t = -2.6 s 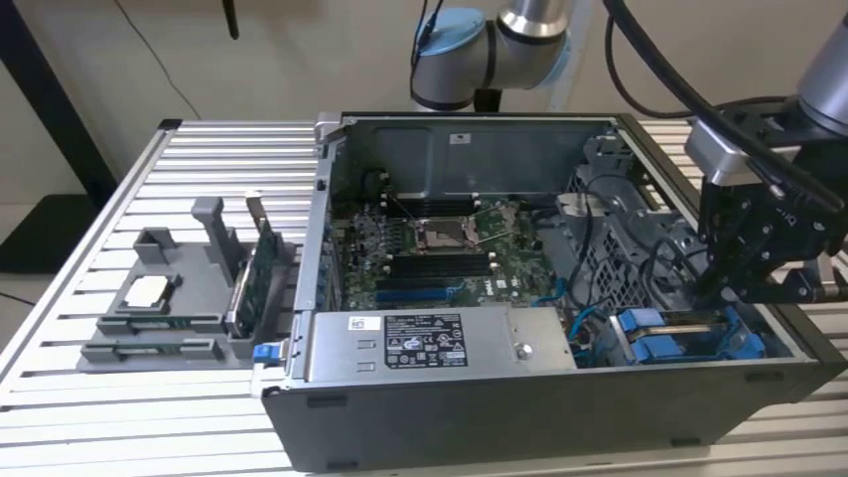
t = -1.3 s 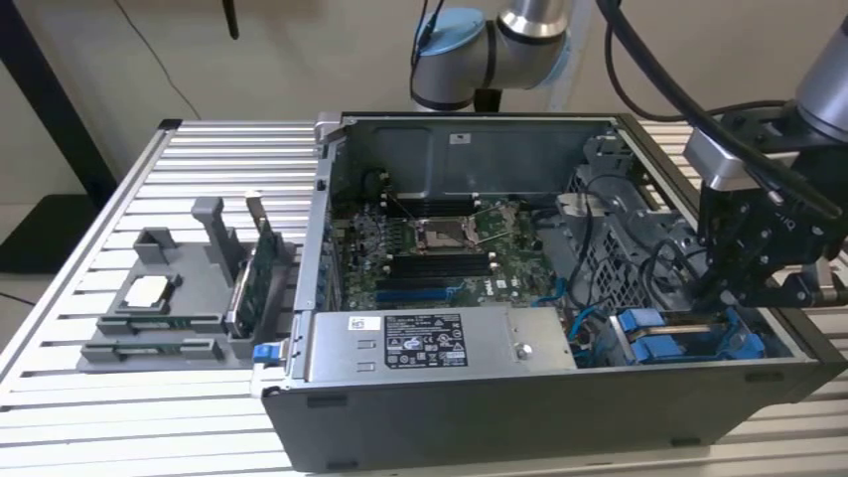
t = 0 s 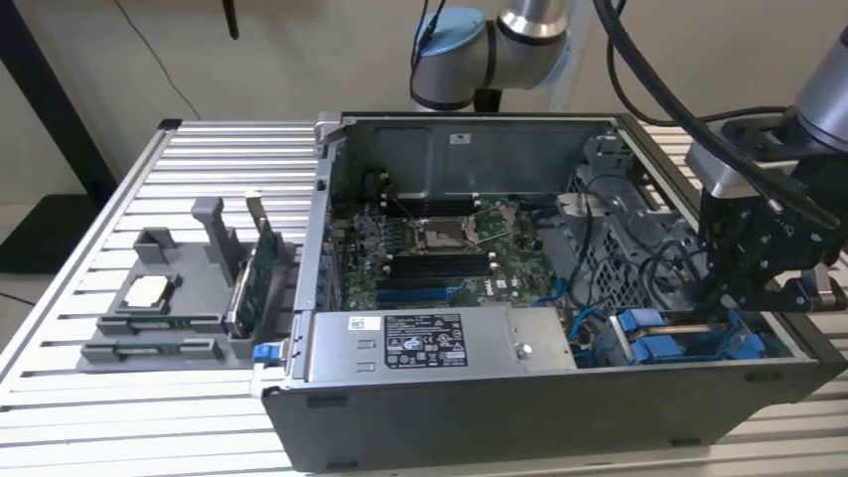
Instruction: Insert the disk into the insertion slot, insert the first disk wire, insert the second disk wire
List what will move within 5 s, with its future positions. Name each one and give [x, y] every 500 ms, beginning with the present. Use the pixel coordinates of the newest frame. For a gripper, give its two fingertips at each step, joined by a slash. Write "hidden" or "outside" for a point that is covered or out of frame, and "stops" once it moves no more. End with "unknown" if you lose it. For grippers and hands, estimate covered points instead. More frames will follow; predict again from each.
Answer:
gripper: [705, 301]/[711, 310] [704, 301]/[710, 310] [703, 299]/[709, 308] [705, 300]/[710, 309] [704, 300]/[710, 309] [702, 303]/[707, 312] [699, 306]/[705, 315] [698, 302]/[708, 317] [704, 294]/[714, 309] [711, 284]/[722, 300] [716, 279]/[727, 294]

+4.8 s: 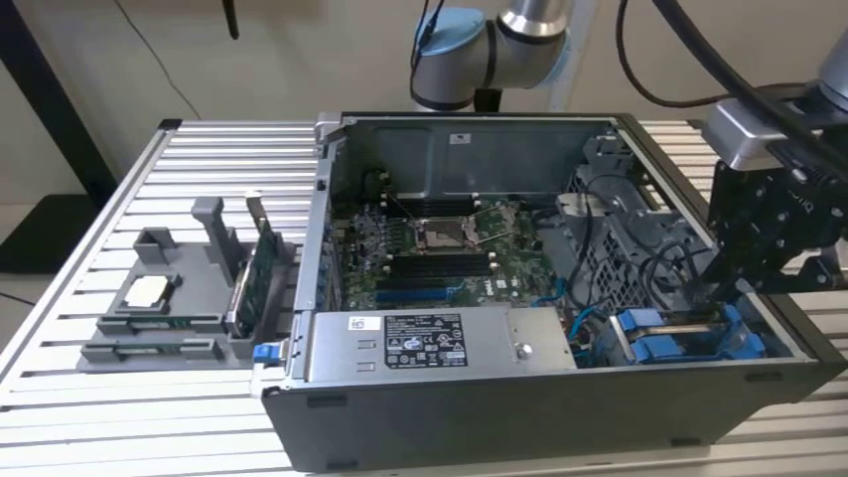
gripper: [715, 280]/[726, 296] [716, 275]/[727, 291] [717, 266]/[728, 282] [717, 262]/[727, 277] [720, 259]/[731, 273] [728, 257]/[739, 272] [732, 256]/[743, 271] [732, 257]/[743, 272] [729, 258]/[738, 271] stops

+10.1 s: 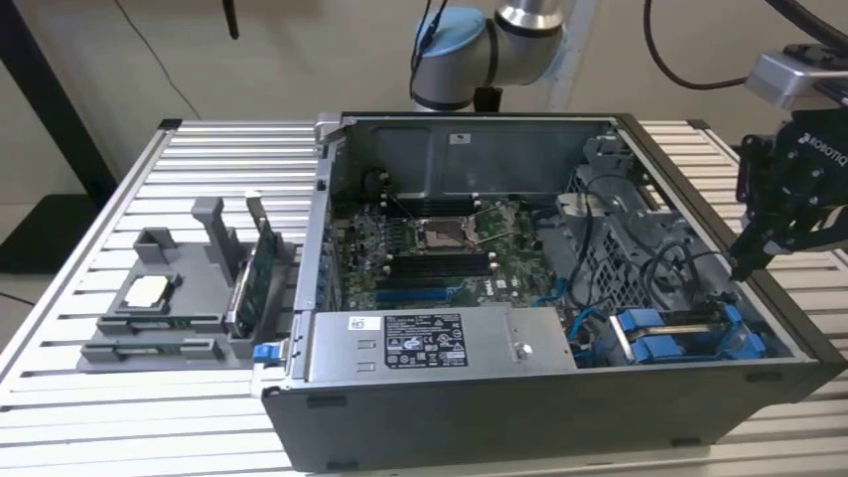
black disk cable: [685, 260] [685, 259] [684, 259] [684, 259] [683, 258] [682, 257] [681, 256] [680, 255] [672, 251] [663, 247] [654, 243]
gripper: [742, 255]/[751, 266] [742, 255]/[752, 265] [742, 258]/[752, 268] [740, 259]/[750, 269] [737, 258]/[746, 269] [736, 259]/[744, 269] [738, 262]/[742, 267] [735, 260]/[739, 265] [720, 255]/[724, 260] [705, 250]/[708, 255] [690, 251]/[693, 256]

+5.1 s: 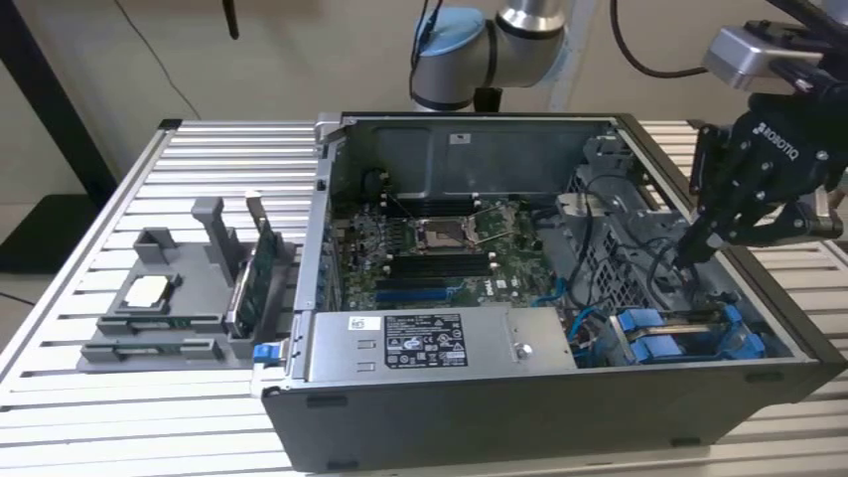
black disk cable: [652, 242] [653, 253] [653, 260] [652, 261] [651, 262] stops
gripper: [689, 253]/[692, 257] [694, 267]/[697, 272] [699, 285]/[702, 291] [689, 286]/[693, 291] [695, 285]/[698, 291] [696, 290]/[699, 296] [699, 294]/[703, 299] [701, 295]/[705, 300] [696, 296]/[700, 302] stops

